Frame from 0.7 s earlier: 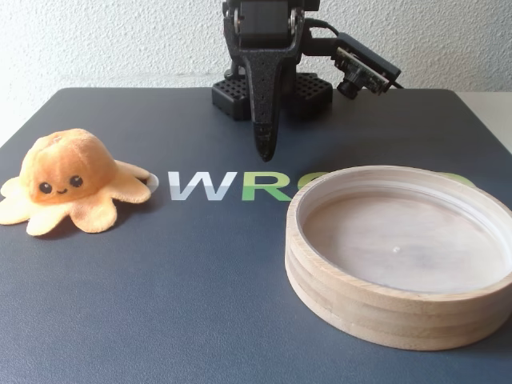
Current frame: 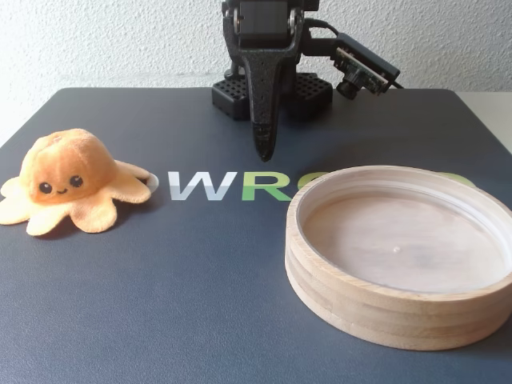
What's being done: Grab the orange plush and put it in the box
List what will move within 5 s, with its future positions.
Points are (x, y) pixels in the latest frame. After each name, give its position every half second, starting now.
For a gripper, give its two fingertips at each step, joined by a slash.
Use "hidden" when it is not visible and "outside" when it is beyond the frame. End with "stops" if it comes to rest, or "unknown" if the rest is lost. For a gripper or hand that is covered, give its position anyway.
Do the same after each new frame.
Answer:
orange octopus plush: (73, 182) (73, 182) (73, 182) (73, 182) (73, 182) (73, 182) (73, 182) (92, 180) (156, 155) (347, 68) (375, 90)
black robot gripper: (265, 161)/(268, 155) (265, 152)/(269, 146) (266, 143)/(269, 137) (215, 145)/(246, 131) (129, 154)/(206, 126) (42, 163)/(166, 122) (2, 183)/(122, 162) (35, 178)/(116, 168) (121, 150)/(164, 142) (331, 86)/(346, 74) (358, 113)/(372, 92)

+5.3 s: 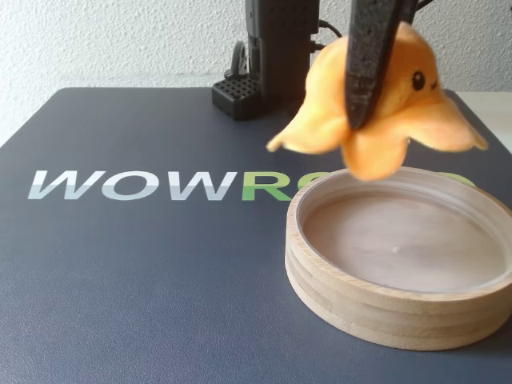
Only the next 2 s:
orange octopus plush: (376, 102) (370, 229) stops
black robot gripper: (354, 129)/(376, 101) (336, 128)/(374, 99) (200, 80)/(279, 69) (205, 89)/(220, 86) (231, 78)/(244, 74)

